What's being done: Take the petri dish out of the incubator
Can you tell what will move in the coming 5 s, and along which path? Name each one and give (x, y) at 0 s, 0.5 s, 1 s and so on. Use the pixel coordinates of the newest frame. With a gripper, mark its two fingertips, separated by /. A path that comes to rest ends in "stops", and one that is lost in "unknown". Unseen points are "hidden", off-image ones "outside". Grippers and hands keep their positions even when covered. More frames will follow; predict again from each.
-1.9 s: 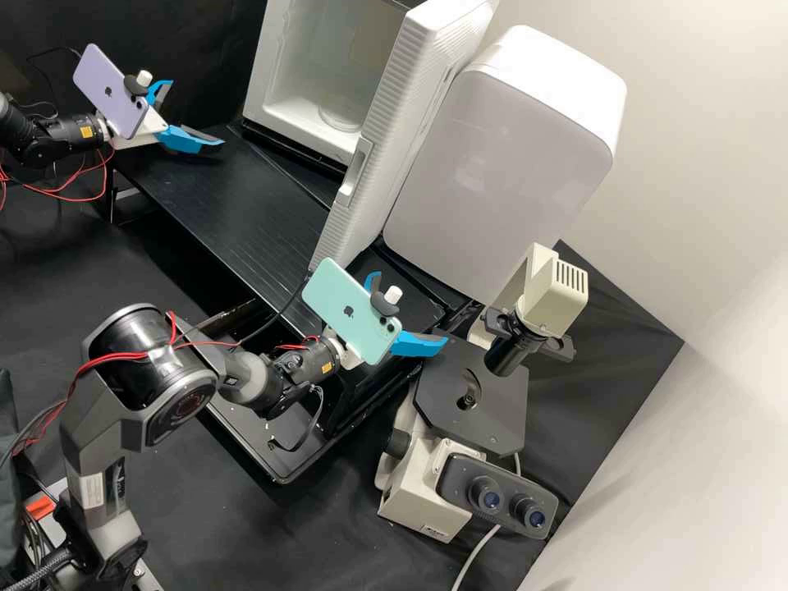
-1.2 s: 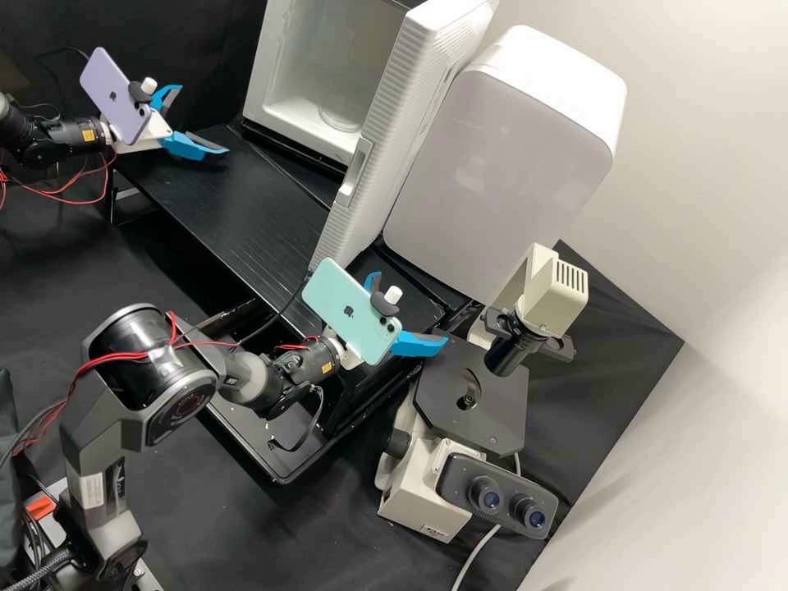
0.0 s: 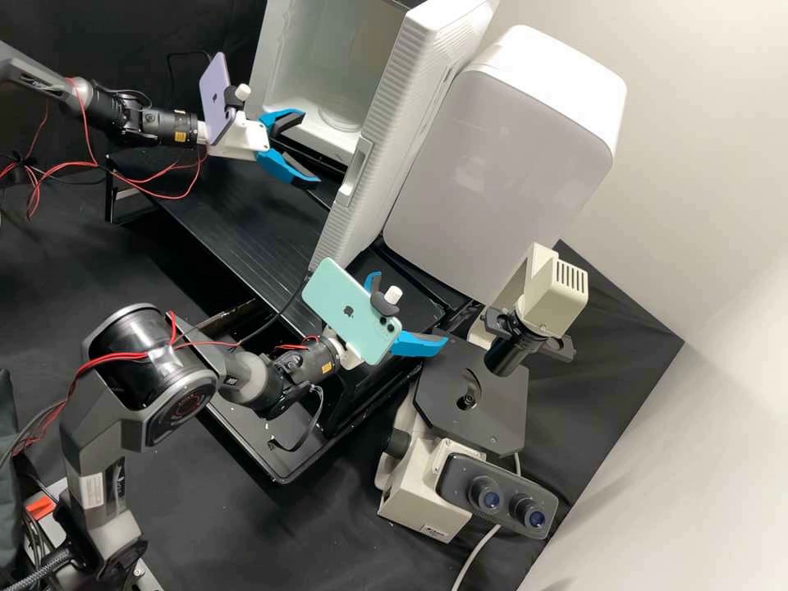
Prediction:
left gripper: (305, 113)/(320, 181) (295, 78)/(325, 137) (302, 78)/(337, 131) (307, 81)/(347, 125) (316, 86)/(355, 131) (314, 78)/(357, 124) (316, 74)/(363, 118) (319, 76)/(364, 122) (315, 81)/(357, 127) (319, 82)/(359, 129) (323, 83)/(361, 132)

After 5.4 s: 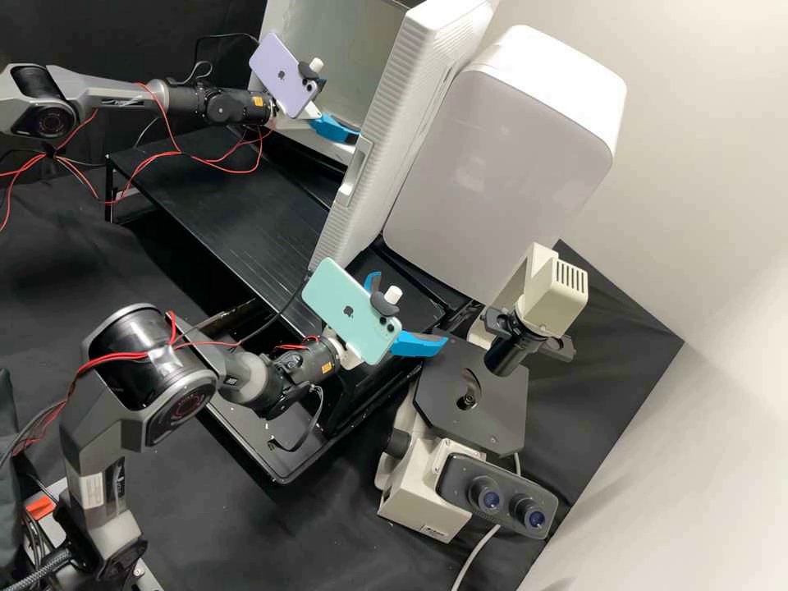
clear petri dish: (341, 115) (341, 115) (341, 115) (341, 115) (341, 115) (341, 115) (340, 114) (339, 112) (336, 110) (334, 108) (327, 106)
left gripper: (326, 84)/(362, 134) (326, 83)/(362, 134) (325, 82)/(362, 134) (324, 81)/(362, 134) (323, 81)/(362, 134) (322, 80)/(362, 132) (321, 78)/(361, 130) (323, 79)/(359, 126) (329, 84)/(356, 122) (325, 82)/(353, 118) (318, 81)/(347, 116)

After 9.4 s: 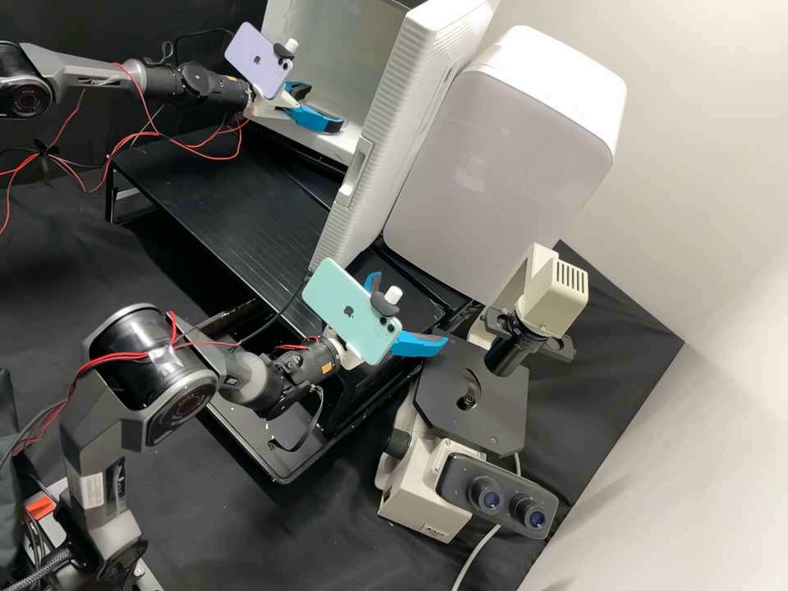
clear petri dish: (321, 108) (321, 108) (321, 108) (321, 108) (320, 108) (315, 113) (311, 113) (311, 108) (295, 115) (273, 138) (262, 161)
left gripper: (311, 86)/(343, 122) (312, 86)/(343, 121) (312, 86)/(343, 120) (312, 86)/(342, 119) (311, 87)/(341, 119) (305, 91)/(334, 124) (302, 91)/(330, 124) (303, 86)/(330, 118) (284, 95)/(311, 127) (264, 117)/(289, 150) (253, 137)/(275, 173)

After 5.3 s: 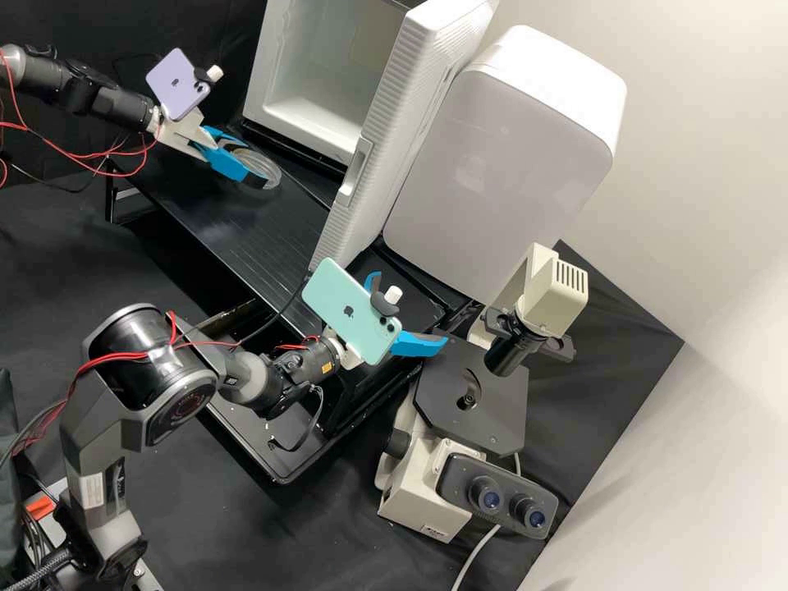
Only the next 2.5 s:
clear petri dish: (255, 170) (239, 187) (231, 194) (228, 195) (228, 192) (233, 172)
left gripper: (246, 145)/(267, 182) (230, 163)/(249, 201) (223, 167)/(239, 209) (220, 165)/(236, 211) (217, 143)/(235, 203) (206, 70)/(246, 150)

